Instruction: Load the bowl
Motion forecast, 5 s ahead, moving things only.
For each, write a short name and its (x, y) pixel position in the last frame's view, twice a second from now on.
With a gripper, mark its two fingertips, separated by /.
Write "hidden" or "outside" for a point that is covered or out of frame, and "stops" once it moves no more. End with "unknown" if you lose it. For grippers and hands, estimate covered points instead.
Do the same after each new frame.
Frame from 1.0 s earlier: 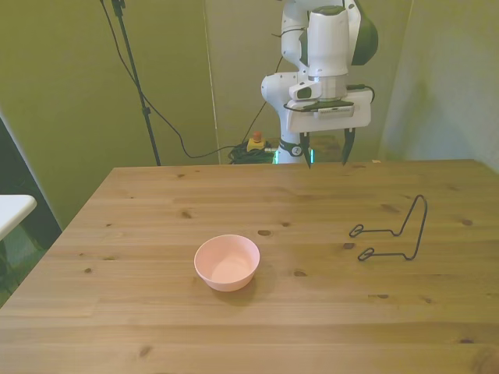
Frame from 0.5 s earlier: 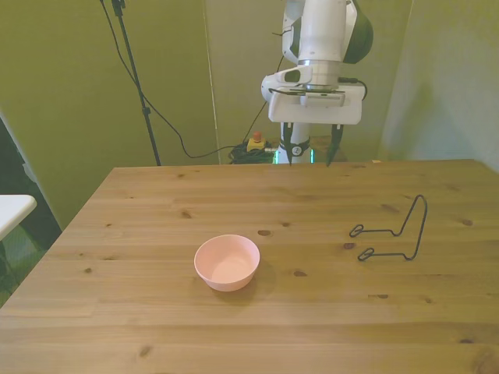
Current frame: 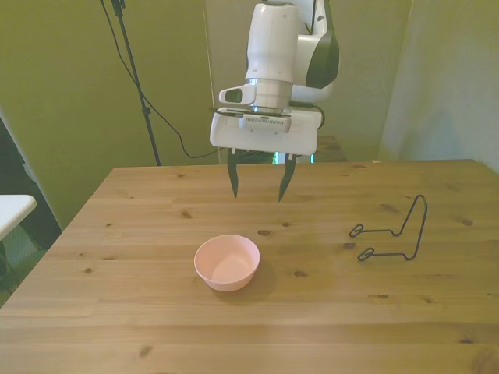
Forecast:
pink bowl: (227, 263) (227, 263) (227, 263) (227, 263) (227, 263) (241, 259) (290, 243) (353, 212) (383, 196) (389, 202) (398, 214)
gripper: (240, 192)/(279, 195) (224, 233)/(264, 240) (237, 260)/(276, 267) (246, 264)/(274, 269) (251, 264)/(264, 267) (264, 264)/(264, 264) (344, 235)/(344, 235) (407, 195)/(407, 195) (406, 180)/(406, 180) (411, 186)/(411, 186) (418, 196)/(418, 196)

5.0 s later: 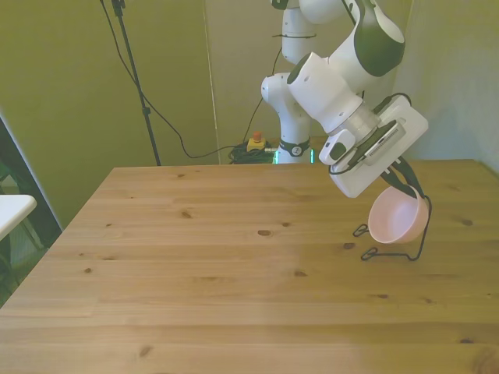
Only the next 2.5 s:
pink bowl: (398, 214) (399, 219) (397, 225) stops
gripper: (418, 196)/(418, 196) (417, 198)/(417, 198) (412, 203)/(412, 203) (408, 205)/(410, 203) (397, 196)/(411, 182) (332, 155)/(366, 138)

